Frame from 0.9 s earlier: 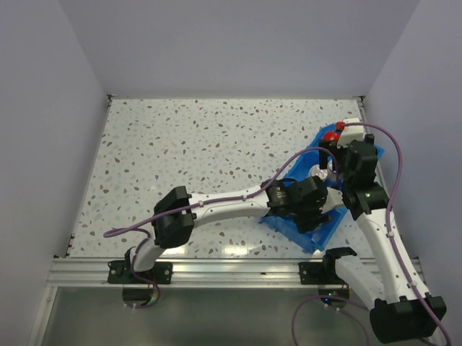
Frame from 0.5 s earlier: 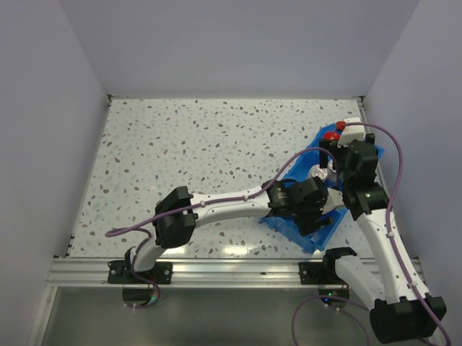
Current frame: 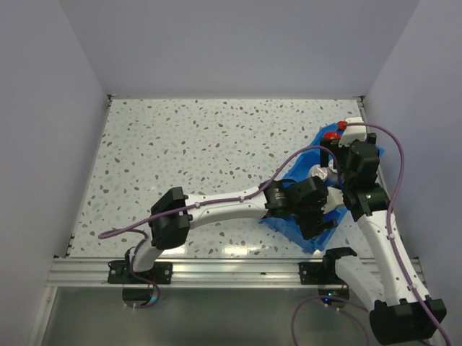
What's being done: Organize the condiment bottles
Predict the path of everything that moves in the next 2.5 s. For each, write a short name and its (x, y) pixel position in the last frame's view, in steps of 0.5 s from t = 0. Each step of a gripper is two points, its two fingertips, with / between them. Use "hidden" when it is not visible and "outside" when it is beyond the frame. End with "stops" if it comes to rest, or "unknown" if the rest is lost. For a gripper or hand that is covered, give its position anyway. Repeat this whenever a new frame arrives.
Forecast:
robot's left gripper: (308, 208)/(319, 234) (283, 181)/(296, 211) (174, 138)/(199, 145) (135, 160)/(163, 159) stops
robot's right gripper: (327, 148)/(358, 145) (330, 148)/(361, 145) (321, 151)/(351, 146) (317, 141)/(345, 136) (327, 140)/(357, 140) (330, 140)/(360, 140)

